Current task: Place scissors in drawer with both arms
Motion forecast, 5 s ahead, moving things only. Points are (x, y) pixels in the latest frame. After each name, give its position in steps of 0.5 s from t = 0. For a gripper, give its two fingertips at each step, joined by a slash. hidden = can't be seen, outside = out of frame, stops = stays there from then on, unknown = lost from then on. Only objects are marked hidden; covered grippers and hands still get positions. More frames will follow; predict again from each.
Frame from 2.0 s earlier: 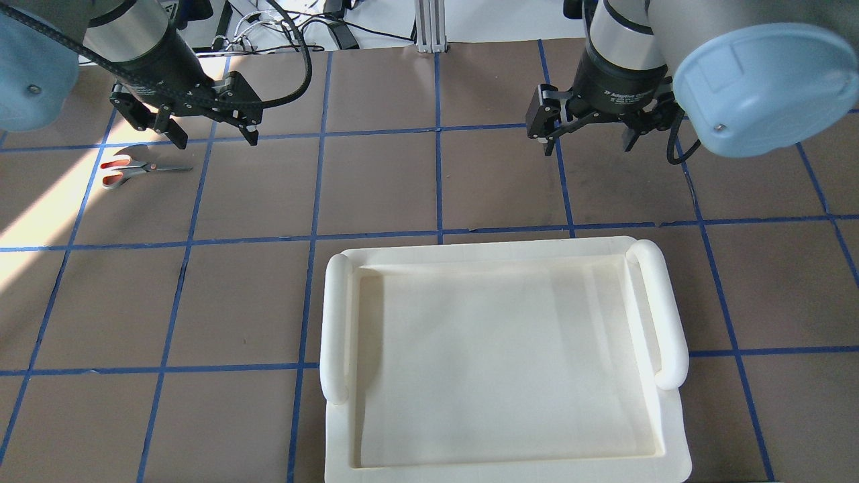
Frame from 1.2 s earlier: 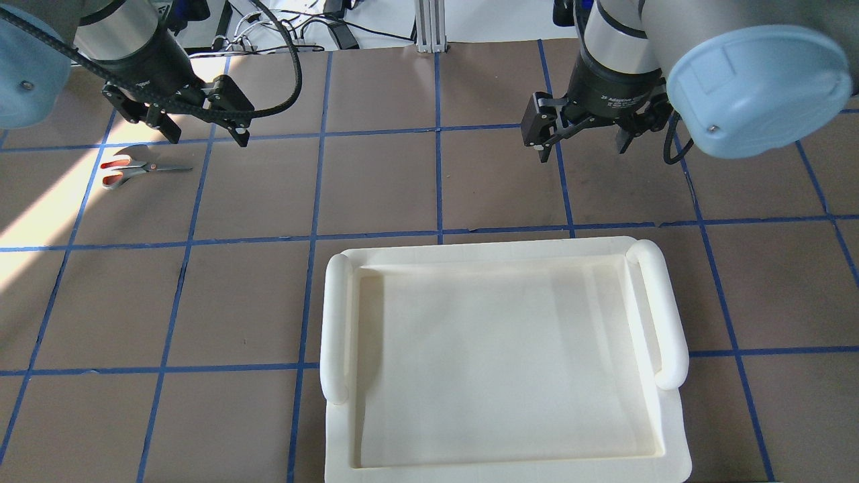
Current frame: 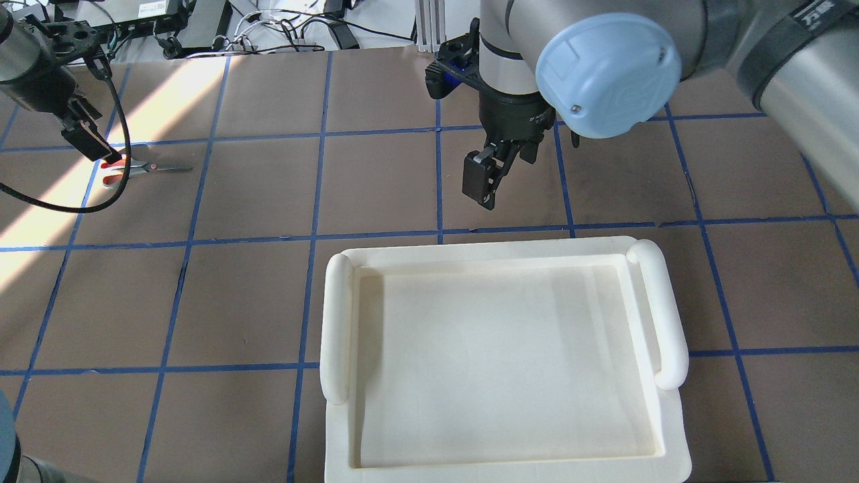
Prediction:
orange-handled scissors: (140, 170) (140, 170) (140, 170) (140, 170) (140, 170) (140, 170) (140, 170) (140, 170) (133, 167) (132, 157) (139, 149)
robot's left gripper: (101, 122)/(120, 161) (106, 129)/(109, 170) (120, 136)/(117, 174) (138, 148)/(134, 183) (145, 155)/(141, 188) (149, 159)/(143, 192) (149, 163)/(144, 192) (147, 164)/(143, 186) (142, 161)/(139, 173) (137, 149)/(135, 162) (148, 138)/(146, 151)
robot's right gripper: (487, 205)/(526, 163) (497, 229)/(512, 185) (486, 218)/(498, 174) (473, 238)/(485, 197) (472, 228)/(477, 191) (479, 247)/(478, 215) (483, 259)/(480, 227) (483, 265)/(479, 235) (482, 270)/(479, 240) stops

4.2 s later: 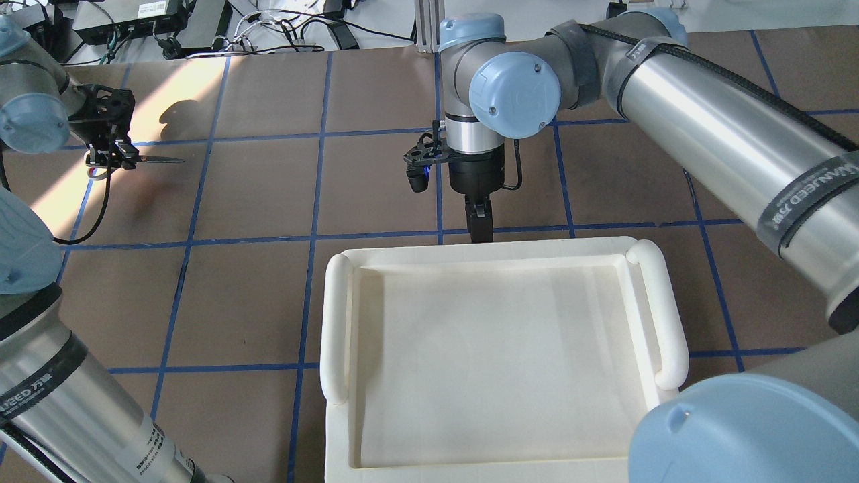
orange-handled scissors: (129, 162) (135, 153) (141, 144) (148, 136) (158, 132) (160, 132) (162, 133) stops
white tray-topped cabinet: (505, 362) (505, 362) (505, 362) (505, 362) (505, 362) (505, 361) (503, 352) (502, 344) (500, 339) (499, 347) (499, 355)
robot's left gripper: (138, 155)/(135, 168) (143, 143)/(140, 156) (148, 136)/(146, 149) (156, 128)/(153, 142) (167, 123)/(164, 137) (168, 123)/(166, 138) (171, 125)/(169, 139) stops
robot's right gripper: (482, 269)/(478, 240) (481, 269)/(479, 245) (481, 261)/(477, 237) (475, 243)/(471, 220) (473, 236)/(469, 213) (477, 246)/(474, 224) (478, 251)/(474, 229) (477, 248)/(473, 230) (475, 240)/(472, 226) (471, 230)/(468, 216) (469, 219)/(465, 204)

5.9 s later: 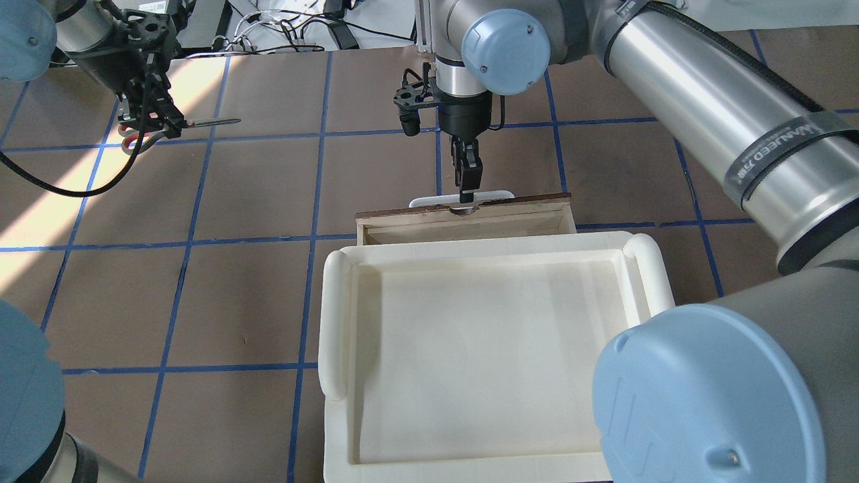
orange-handled scissors: (172, 131) (176, 130) (181, 128) (185, 126) (199, 124) (253, 126) (340, 150) (374, 177) (407, 203) (432, 227) (433, 237)
wooden drawer with white handle: (470, 279) (469, 273) (469, 267) stops
robot's left gripper: (182, 123)/(179, 137) (187, 120)/(185, 135) (191, 119)/(188, 133) (195, 117)/(193, 132) (209, 114)/(206, 129) (262, 116)/(261, 132) (348, 143)/(348, 160) (411, 179)/(412, 196) (438, 207)/(438, 224) (439, 221)/(439, 238) (438, 232)/(439, 249)
robot's right gripper: (466, 200)/(462, 185) (465, 191)/(461, 175) (464, 184)/(459, 168) (464, 181)/(458, 161) (477, 167)/(469, 128) (522, 149)/(536, 104) (570, 157)/(623, 125) (576, 151)/(650, 139) (575, 146)/(652, 141) (573, 140)/(650, 136) (579, 139)/(656, 132)

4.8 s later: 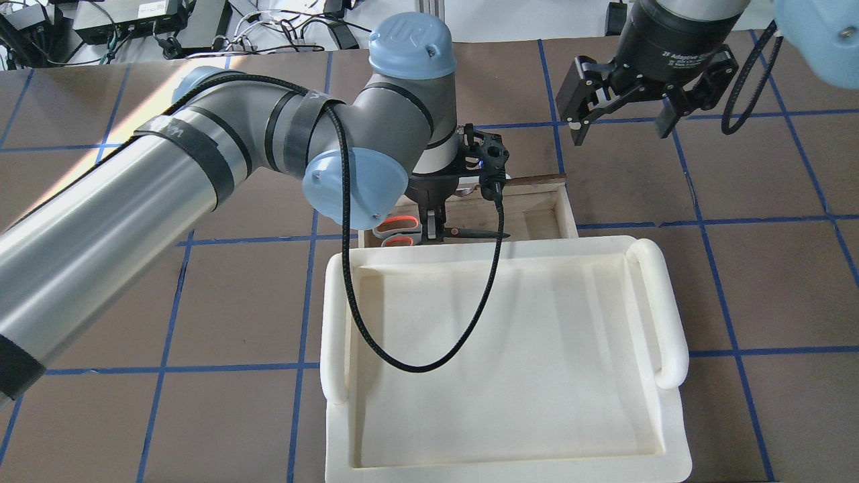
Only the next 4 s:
robot's left gripper: (438, 228)/(438, 245) (442, 235)/(442, 252) (442, 224)/(444, 260) (434, 199)/(441, 241) (396, 156)/(426, 194) (311, 129)/(369, 150) (220, 132)/(286, 134) (167, 144)/(236, 142) (161, 148)/(231, 145)

